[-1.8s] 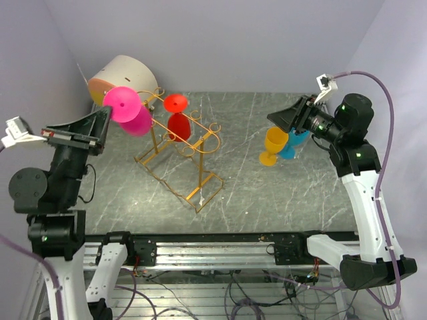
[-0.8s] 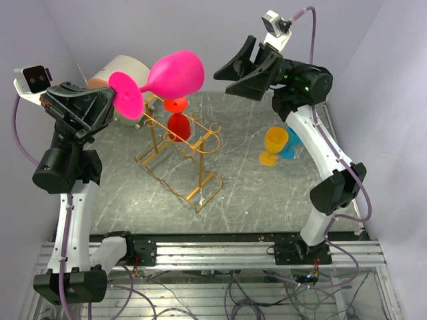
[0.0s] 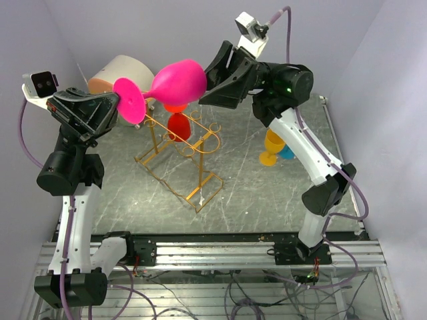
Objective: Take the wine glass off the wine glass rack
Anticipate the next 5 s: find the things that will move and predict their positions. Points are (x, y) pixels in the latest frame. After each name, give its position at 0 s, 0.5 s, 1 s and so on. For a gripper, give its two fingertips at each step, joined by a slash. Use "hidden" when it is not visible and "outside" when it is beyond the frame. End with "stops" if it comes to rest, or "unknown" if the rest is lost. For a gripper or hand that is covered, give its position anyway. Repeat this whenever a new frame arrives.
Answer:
pink plastic wine glass: (165, 87) (241, 76) (317, 64) (324, 100) (327, 118) (330, 136) (324, 144) (318, 145) (315, 145) stops
robot's left gripper: (118, 93)/(118, 93) (131, 91)/(121, 93) (129, 79)/(131, 76) (131, 107)/(136, 104) (126, 120)/(132, 119) (131, 125)/(136, 124) (131, 126)/(138, 124) (130, 123)/(138, 121) (136, 108)/(144, 105) (150, 101)/(156, 97) (163, 109)/(169, 105)
robot's right gripper: (199, 99)/(189, 87) (202, 104)/(201, 102) (305, 68)/(307, 67) (322, 88)/(324, 88) (347, 95)/(348, 96) (329, 132)/(331, 133) (313, 140)/(314, 141) (309, 141)/(313, 143) (322, 120)/(333, 125) (328, 112)/(344, 121) (325, 112)/(340, 119)

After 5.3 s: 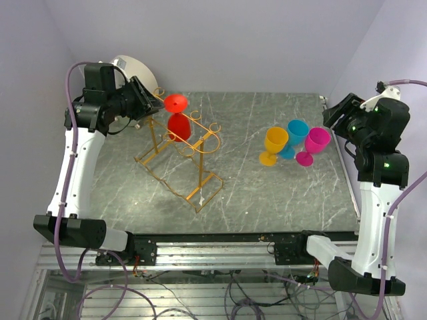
red plastic wine glass: (177, 119) (177, 119) (177, 118) (174, 116) (173, 114) (175, 109) (177, 107) (178, 107) (174, 105) (175, 108) (178, 106)
robot's left gripper: (159, 110)/(164, 105) (159, 108)/(166, 102) (166, 107)/(170, 103) (172, 104)/(172, 104) (172, 104)/(172, 104) (170, 98)/(170, 98) (170, 94)/(170, 94) (172, 94)/(172, 94) (170, 91)/(170, 91) (170, 95)/(170, 95) (171, 96)/(171, 96)

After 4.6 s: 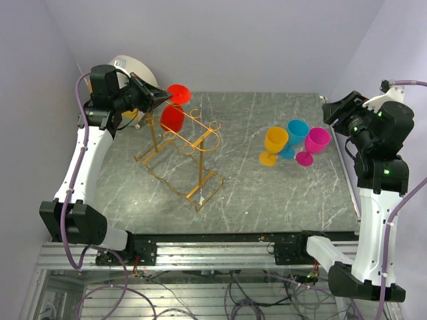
red plastic wine glass: (175, 109) (178, 105) (182, 102) (204, 74) (219, 73) (224, 80) (227, 86) (236, 95) (261, 125) (287, 154) (298, 169)
robot's left gripper: (170, 95)/(170, 95) (172, 96)/(172, 96) (177, 91)/(177, 91) (192, 65)/(192, 65) (195, 71)/(195, 71) (188, 80)/(188, 80) (185, 86)/(185, 86) (184, 91)/(183, 91) (140, 118)/(145, 117) (123, 149)/(128, 147) (122, 163)/(128, 161)
robot's right gripper: (325, 105)/(338, 111) (325, 104)/(338, 111) (324, 104)/(338, 110) (305, 101)/(317, 103) (272, 100)/(274, 93) (256, 99)/(248, 87) (243, 101)/(241, 98) (253, 105)/(253, 103) (295, 104)/(297, 104) (292, 156)/(294, 156) (290, 170)/(292, 170)

